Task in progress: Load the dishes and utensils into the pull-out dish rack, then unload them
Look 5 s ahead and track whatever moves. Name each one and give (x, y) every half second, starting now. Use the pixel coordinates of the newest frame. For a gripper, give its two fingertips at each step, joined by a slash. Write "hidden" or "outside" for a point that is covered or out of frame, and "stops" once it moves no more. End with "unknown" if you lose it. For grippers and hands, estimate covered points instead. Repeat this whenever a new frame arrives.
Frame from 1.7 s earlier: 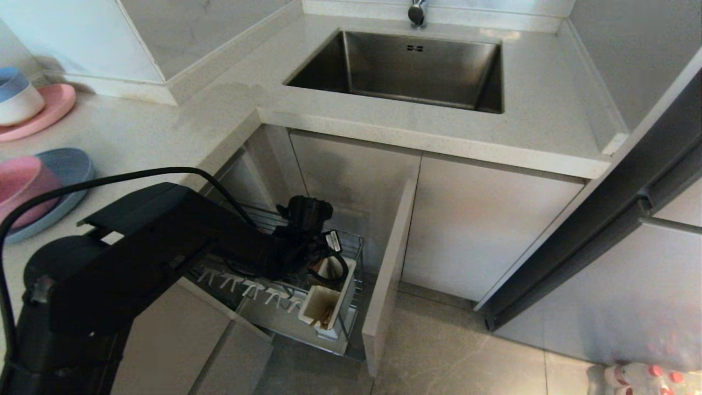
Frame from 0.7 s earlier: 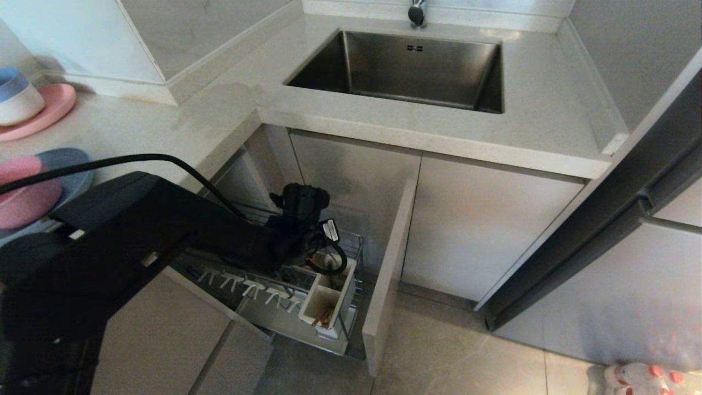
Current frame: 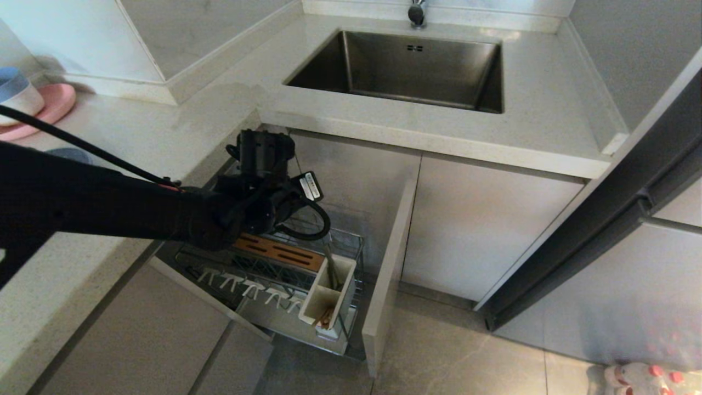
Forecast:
metal fork: (318, 232) (274, 172) (202, 110) (104, 63) hidden hidden hidden (8, 154) (8, 155) (9, 158) (8, 162)
pink bowl: hidden hidden (18, 192) (18, 192) (18, 192) (17, 192) (16, 195) (16, 198) (16, 200) (12, 202) (6, 204)
robot's left gripper: (302, 188)/(304, 187) (272, 146)/(274, 145) (164, 56)/(167, 54) outside outside outside outside outside outside outside outside

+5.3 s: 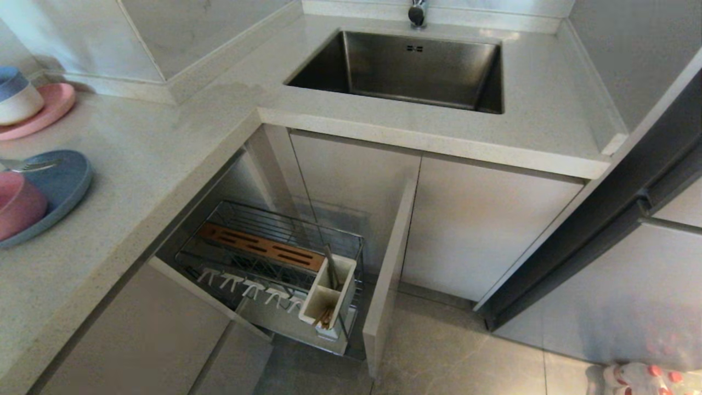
metal fork: (8, 163) (7, 164) (10, 174) (16, 176) (21, 178) (25, 178) (25, 174) (25, 173) (26, 178) (27, 183) (27, 184)

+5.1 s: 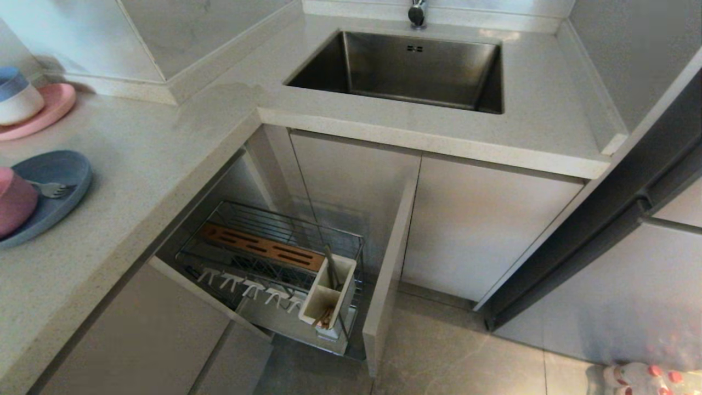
robot's left gripper: outside outside outside (0, 146)/(2, 146) (59, 297)/(61, 297) (128, 331)/(129, 331) (212, 293)/(214, 292) (267, 282)/(269, 281) (286, 288)/(287, 287) (293, 304)/(295, 303) (297, 312)/(298, 312)

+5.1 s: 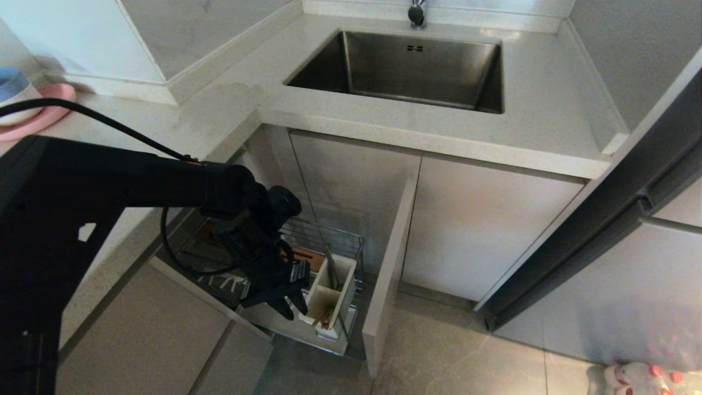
robot's left gripper: (294, 315)/(303, 312) (282, 322)/(318, 310) (280, 332)/(326, 318) (273, 336)/(323, 322) (268, 336)/(319, 322) (261, 336)/(315, 320) (267, 343)/(320, 328) (268, 348)/(321, 334) (271, 349)/(323, 334) (278, 344)/(327, 328) (279, 343)/(328, 328)

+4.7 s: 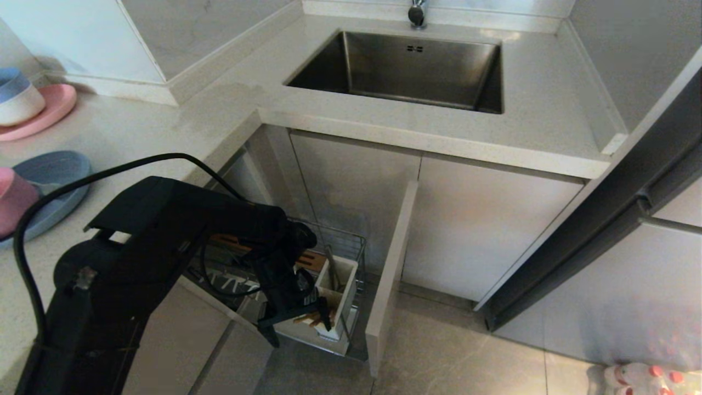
wooden chopsticks: (316, 317) (315, 317) (313, 316) (307, 315) (301, 309) (296, 299) (287, 288) (281, 282) (270, 273) (242, 242) (189, 202)
pull-out dish rack: (296, 278) (296, 278) (295, 277) (287, 275) stops
robot's left gripper: (279, 343)/(328, 328) (279, 343)/(328, 328) (287, 341)/(314, 333) (298, 335)/(302, 334) (293, 329)/(297, 328) (288, 318)/(293, 317) (281, 308)/(286, 306) (275, 301)/(280, 300) (269, 298)/(275, 296) (241, 275)/(247, 273) (181, 238)/(188, 236)

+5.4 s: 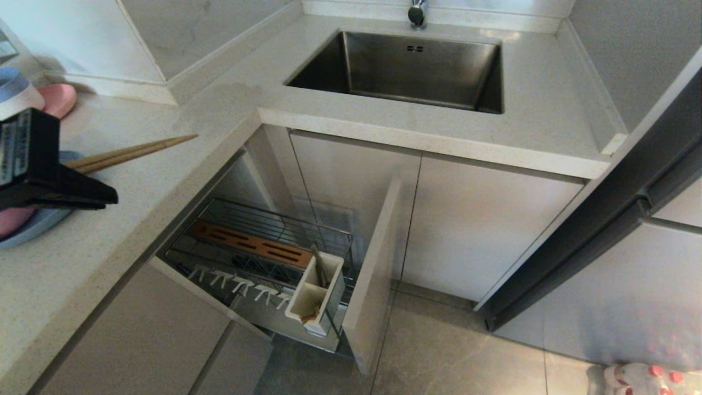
wooden chopsticks: (118, 157) (101, 132) (84, 108) (81, 99) (105, 122) (112, 131) (115, 135) stops
robot's left gripper: (100, 197)/(108, 195) (35, 144)/(44, 140) (48, 112)/(55, 109) (98, 116)/(103, 113) (117, 133)/(121, 130) (123, 142)/(127, 139) (126, 148)/(130, 145) (126, 150)/(131, 147) (109, 155)/(135, 136) (75, 140)/(118, 108) (33, 99)/(65, 73)

